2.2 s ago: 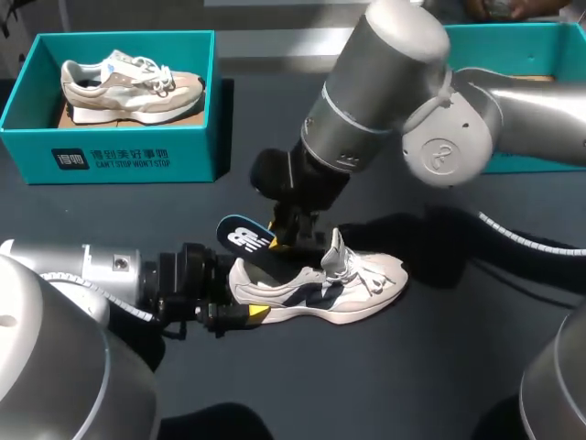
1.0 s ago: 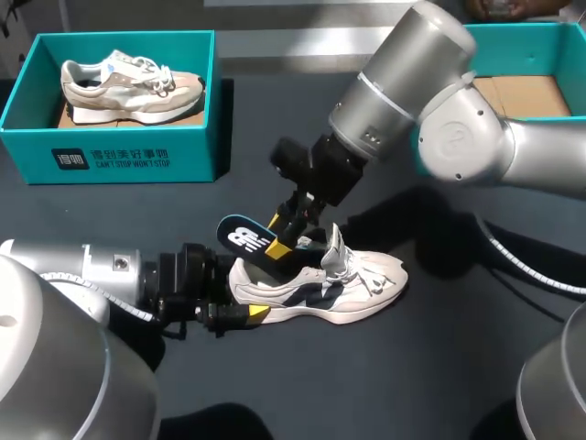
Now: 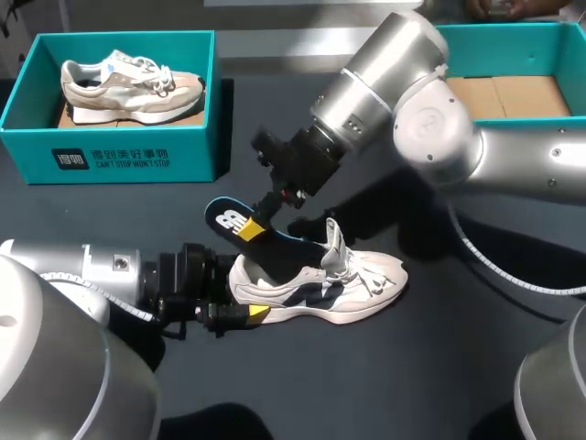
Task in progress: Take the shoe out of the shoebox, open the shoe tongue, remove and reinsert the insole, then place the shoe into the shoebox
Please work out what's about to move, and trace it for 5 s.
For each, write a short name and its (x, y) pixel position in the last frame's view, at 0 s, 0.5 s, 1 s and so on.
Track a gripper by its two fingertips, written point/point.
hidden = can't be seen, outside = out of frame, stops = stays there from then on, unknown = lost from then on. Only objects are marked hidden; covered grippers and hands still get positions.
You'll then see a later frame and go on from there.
black and blue insole: (278, 248) (271, 235) (259, 210) (246, 180) (271, 167) (297, 154) (317, 146) (335, 141) (336, 158) (330, 177) (332, 176)
robot's right gripper: (244, 244)/(243, 243) (235, 222)/(235, 222) (221, 179)/(220, 179) (212, 153)/(212, 153) (230, 113)/(230, 113) (276, 96)/(276, 97) (286, 101)/(286, 102) (315, 75)/(315, 76) (311, 91)/(311, 92) (311, 109)/(311, 111) (312, 110)/(312, 111)

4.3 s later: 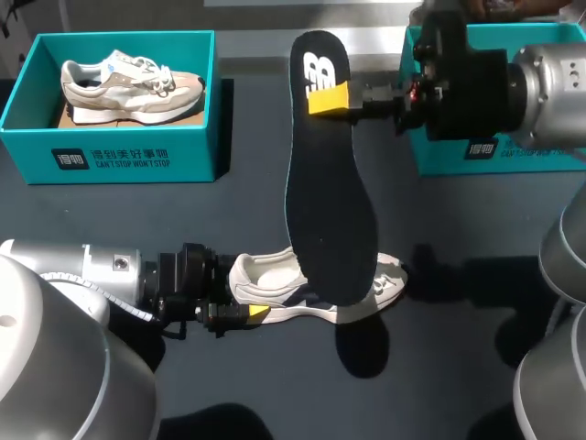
robot's left gripper: (263, 275)/(267, 310) (263, 275)/(267, 310) (253, 272)/(256, 314) (250, 266)/(253, 308) (247, 248)/(249, 291) (252, 236)/(254, 284) (254, 240)/(259, 287) (257, 242)/(258, 288) (276, 227)/(275, 272) (295, 246)/(295, 265) (303, 259)/(304, 271)

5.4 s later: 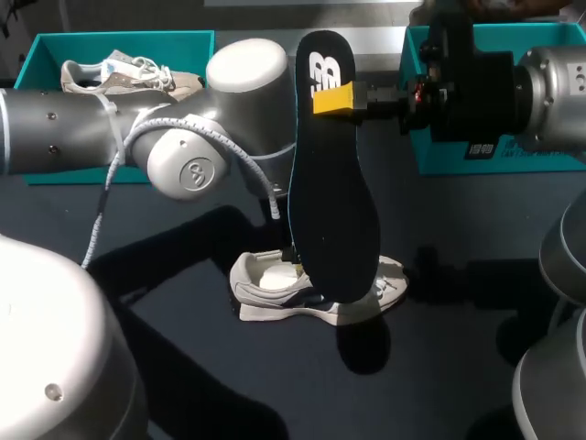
white sneaker with black logo: (318, 285) (293, 247) (285, 229) (298, 236) (307, 261) (305, 280) (302, 287) stops
black and blue insole: (332, 175) (332, 175) (332, 175) (332, 175) (332, 175) (332, 175) (332, 175) (333, 173) (368, 160) (412, 144) (404, 142)
robot's left gripper: (305, 268)/(305, 270) (292, 225)/(291, 226) (288, 217)/(286, 218) (304, 221)/(303, 221) (314, 249)/(313, 249) (313, 266)/(311, 266) (326, 269)/(312, 268) (363, 197)/(315, 206) (351, 141)/(301, 164) (321, 108)/(275, 142) (302, 95)/(266, 141)
robot's right gripper: (313, 110)/(313, 111) (313, 110)/(313, 111) (313, 110)/(313, 111) (313, 110)/(313, 111) (313, 110)/(313, 111) (313, 110)/(313, 111) (313, 110)/(313, 111) (313, 110)/(313, 111) (352, 83)/(352, 84) (410, 80)/(410, 81) (397, 78)/(397, 80)

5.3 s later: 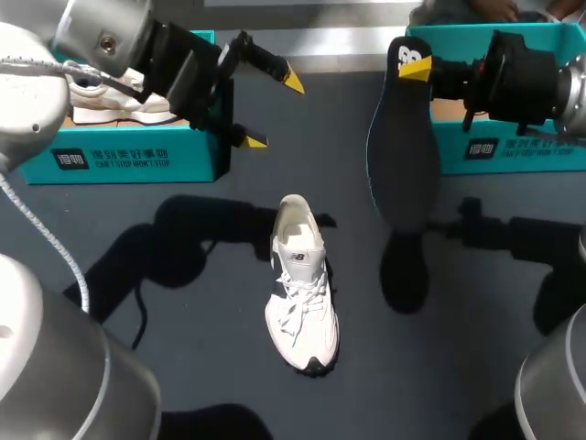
black and blue insole: (404, 140) (390, 153) (359, 147) (336, 148) (328, 154) (308, 147) (290, 143) (283, 144) (284, 140) (278, 129) (277, 118)
robot's left gripper: (300, 96)/(268, 144) (299, 98)/(278, 143) (312, 111)/(309, 154) (319, 130)/(321, 157) (324, 141)/(324, 149) (318, 144)/(318, 147) (286, 139)/(286, 142) (278, 139)/(278, 142) (279, 132)/(279, 136) (274, 130)/(273, 134) (273, 124)/(272, 127)
robot's right gripper: (398, 79)/(397, 80) (387, 101)/(387, 102) (352, 95)/(351, 97) (331, 98)/(330, 100) (319, 108)/(319, 109) (320, 103)/(321, 125) (363, 105)/(364, 149) (388, 102)/(387, 147) stops

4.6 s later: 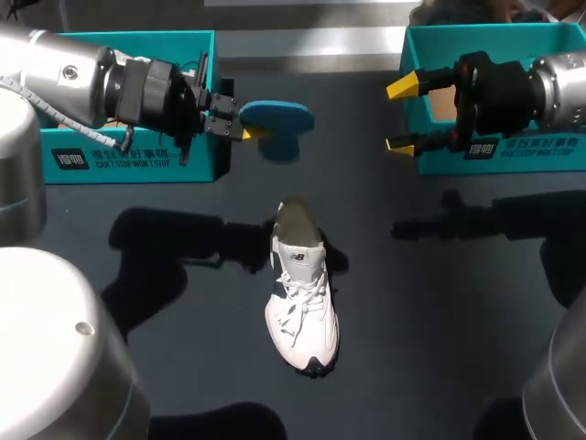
black and blue insole: (277, 126) (277, 115) (275, 125) (278, 136) (286, 149) (293, 162) (299, 163) (305, 166) stops
robot's left gripper: (273, 129)/(272, 133) (273, 123)/(272, 126) (272, 127)/(271, 128) (268, 132)/(268, 132) (278, 148)/(278, 146) (287, 148)/(286, 144) (290, 141)/(290, 138) (300, 149)/(300, 146) stops
robot's right gripper: (387, 101)/(387, 146) (387, 102)/(386, 147) (387, 102)/(387, 147) (387, 102)/(387, 147) (385, 102)/(387, 146) (357, 104)/(383, 147) (349, 106)/(387, 141) (297, 113)/(351, 132) (286, 113)/(347, 119) (292, 117)/(354, 119) (293, 111)/(354, 115)

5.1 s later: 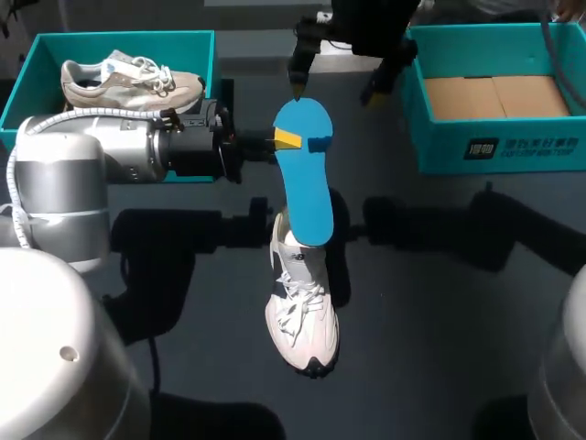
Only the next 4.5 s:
black and blue insole: (305, 167) (305, 167) (305, 167) (305, 167) (305, 167) (301, 144) (293, 112) (288, 96) (289, 103) (278, 116)
robot's left gripper: (300, 149)/(300, 146) (300, 149)/(300, 146) (300, 149)/(300, 146) (300, 149)/(300, 146) (300, 149)/(300, 146) (296, 132)/(296, 131) (285, 108)/(284, 108) (286, 106)/(285, 107) (289, 119)/(289, 122) (276, 123)/(276, 126)
robot's right gripper: (298, 102)/(358, 108) (333, 110)/(385, 127) (360, 126)/(395, 150) (363, 126)/(382, 157) (363, 129)/(377, 161) stops

